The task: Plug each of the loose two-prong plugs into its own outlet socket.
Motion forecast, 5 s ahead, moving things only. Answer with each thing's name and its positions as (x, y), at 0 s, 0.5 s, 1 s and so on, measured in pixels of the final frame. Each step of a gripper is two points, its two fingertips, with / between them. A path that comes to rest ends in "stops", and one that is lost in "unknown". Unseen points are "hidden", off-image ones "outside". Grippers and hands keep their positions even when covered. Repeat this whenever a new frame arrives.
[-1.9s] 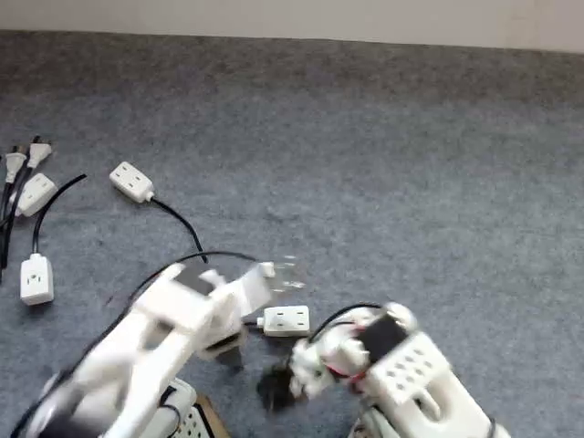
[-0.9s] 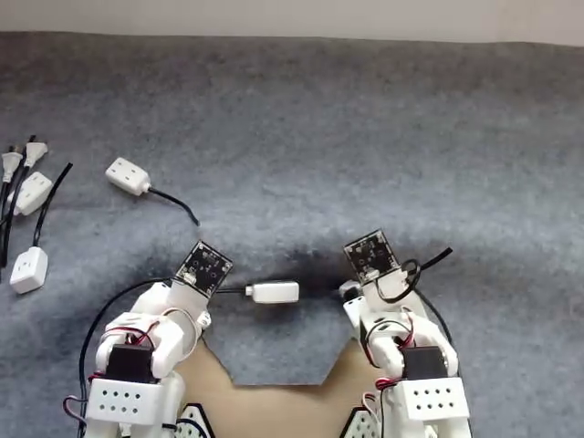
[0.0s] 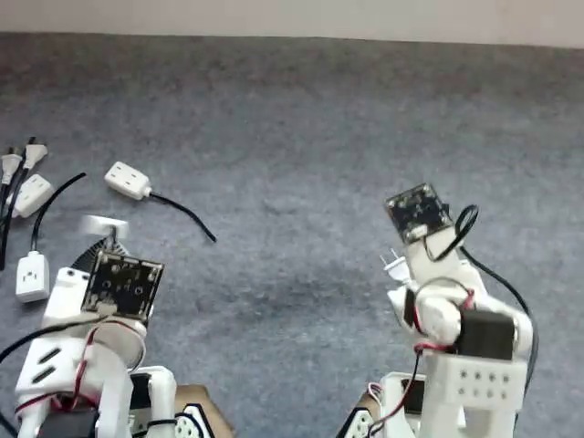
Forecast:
white outlet socket with black cord: (105, 227) hidden hidden (224, 248) (233, 250) (244, 253) (245, 253) (245, 253) (245, 253) (242, 256) (242, 260)
white two-prong plug with black cord: (398, 268) (369, 252) (362, 245) (366, 261) (352, 264) (332, 261) (324, 265) (323, 268) (324, 275) (325, 283) (328, 289)
left gripper: (116, 239)/(109, 236) (146, 245)/(138, 242) (195, 251)/(188, 246) (230, 246)/(222, 239) (227, 242)/(211, 229) (216, 239)/(189, 220) (223, 245)/(194, 223) (231, 251)/(200, 226) (244, 261)/(213, 234) (249, 271)/(224, 242) (248, 277)/(232, 250)
right gripper: (400, 281)/(409, 274) (370, 267)/(380, 257) (363, 260)/(373, 249) (370, 274)/(377, 262) (355, 276)/(363, 264) (334, 273)/(343, 261) (328, 276)/(336, 264) (326, 280)/(335, 267) (327, 287)/(335, 274) (329, 294)/(337, 281) (330, 301)/(339, 288)

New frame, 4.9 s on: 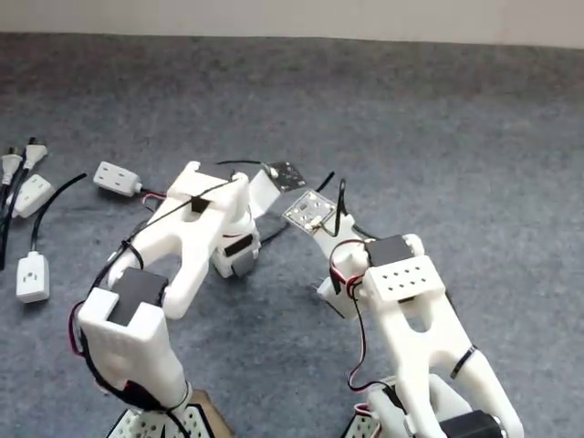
white outlet socket with black cord: (236, 257) (264, 268) (284, 277) (305, 286) (293, 281) (286, 248) (284, 239) (284, 238) (283, 241) (285, 253) (286, 255)
white two-prong plug with black cord: (327, 288) (331, 294) (354, 284) (376, 274) (387, 257) (363, 263) (353, 267) stops
left gripper: (243, 276)/(226, 248) (269, 285)/(255, 257) (290, 291)/(277, 266) (310, 297)/(299, 274) (299, 299)/(287, 270) (265, 242)/(245, 221) (257, 224)/(236, 207) (271, 224)/(249, 206) (272, 229)/(250, 210) (277, 254)/(256, 228) (278, 252)/(255, 227)
right gripper: (329, 299)/(339, 287) (333, 306)/(342, 293) (355, 297)/(365, 286) (377, 289)/(388, 278) (391, 275)/(401, 266) (367, 278)/(376, 270) (357, 281)/(366, 271) stops

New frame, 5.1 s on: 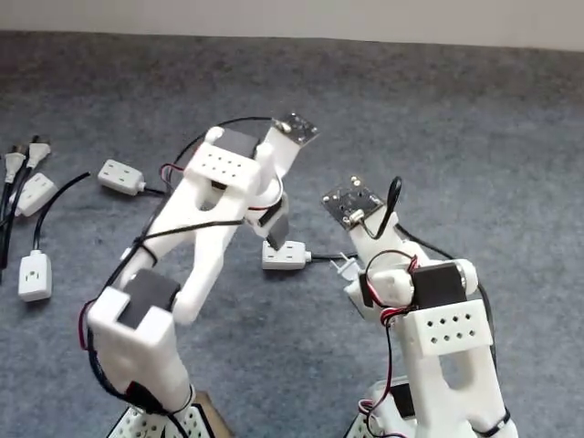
white two-prong plug with black cord: (349, 269) (314, 273) (290, 271) (291, 247) (295, 228) (289, 245) (282, 261) (278, 270) stops
left gripper: (277, 250)/(255, 225) (254, 263)/(229, 240) (225, 266)/(196, 246) (220, 261)/(183, 242) (248, 259)/(208, 236) (252, 250)/(212, 227) (257, 240)/(216, 218) (262, 237)/(221, 215) (269, 243)/(229, 220) (277, 249)/(237, 225) (274, 259)/(235, 233)
right gripper: (354, 282)/(363, 272) (320, 287)/(328, 277) (296, 286)/(304, 277) (294, 264)/(304, 257) (298, 246)/(308, 241) (293, 263)/(303, 258) (288, 280)/(297, 275) (285, 289)/(294, 283) stops

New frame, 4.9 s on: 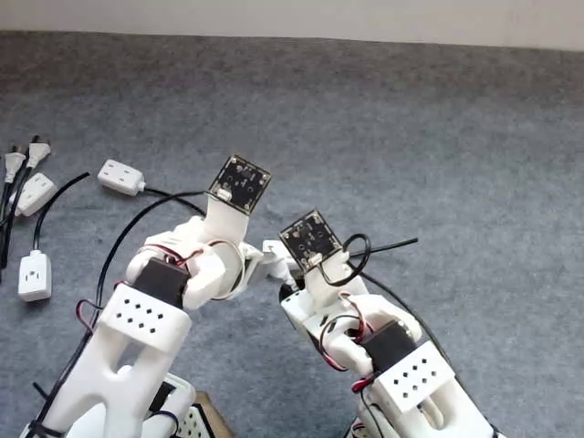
white two-prong plug with black cord: (280, 269) (281, 257) (282, 258) (282, 276) hidden hidden (305, 309) (314, 315) (310, 320) (305, 313) (301, 303)
left gripper: (275, 257)/(235, 232) (271, 266)/(232, 240) (270, 267)/(231, 241) (251, 247)/(209, 226) (261, 256)/(220, 232) (250, 249)/(209, 227) (201, 225)/(156, 213) (166, 214)/(119, 209) stops
right gripper: (286, 287)/(295, 282) (285, 274)/(294, 267) (286, 276)/(295, 269) (287, 292)/(296, 283) (269, 279)/(279, 271) (270, 286)/(282, 276) (292, 310)/(310, 295) (307, 325)/(326, 311) (302, 342)/(320, 325) (300, 335)/(317, 319) (300, 323)/(314, 310)

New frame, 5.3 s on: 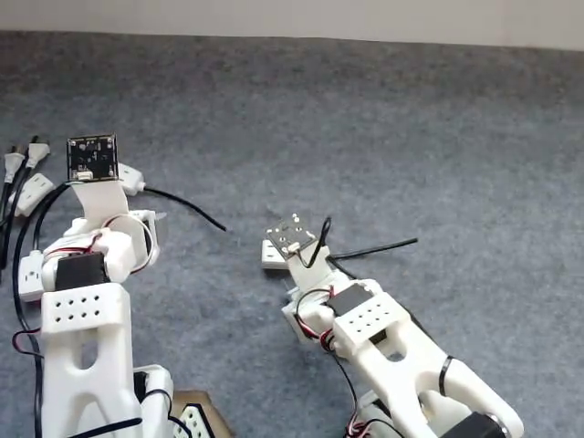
white two-prong plug with black cord: (298, 297) (297, 295) (296, 293) (295, 292) (292, 287) (290, 267) (276, 250) (261, 242) (259, 241) (267, 230) (267, 232)
left gripper: (166, 214)/(119, 209) (167, 215)/(120, 209) (168, 216)/(121, 210) (169, 217)/(121, 210) (180, 227)/(132, 218) (184, 253)/(140, 242) (184, 248)/(142, 236) (198, 224)/(156, 210) (229, 211)/(184, 194) (238, 218)/(191, 198) (256, 238)/(205, 208)
right gripper: (299, 316)/(313, 305) (298, 313)/(311, 303) (297, 311)/(308, 302) (297, 309)/(308, 301) (297, 301)/(306, 291) (295, 279)/(303, 268) (282, 268)/(291, 259) (270, 267)/(278, 260) (268, 266)/(277, 258) (272, 254)/(281, 248) (272, 259)/(281, 251)

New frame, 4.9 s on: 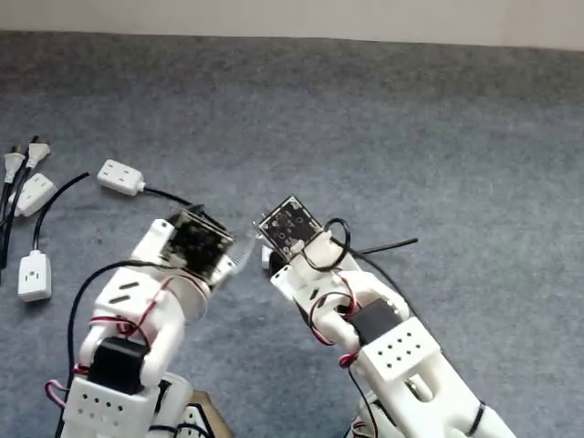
white two-prong plug with black cord: (268, 229) (260, 246) (263, 272) (266, 272) (272, 268) (271, 272) (285, 247) (287, 226) (304, 223) (303, 240) (282, 235)
left gripper: (254, 233)/(203, 206) (266, 258)/(214, 217) (262, 261)/(209, 215) (263, 258)/(210, 218) (269, 256)/(213, 218) (237, 242)/(175, 210) (201, 218)/(129, 209) (203, 224)/(138, 210) (203, 223)/(138, 209) (203, 224)/(139, 210) (205, 226)/(141, 213)
right gripper: (274, 255)/(283, 247) (266, 275)/(275, 268) (264, 292)/(273, 287) (269, 285)/(278, 279) (273, 277)/(282, 272) (275, 276)/(284, 270) (278, 255)/(287, 245) (280, 226)/(291, 219) (297, 225)/(309, 221) (300, 238)/(312, 236) (280, 227)/(292, 225)

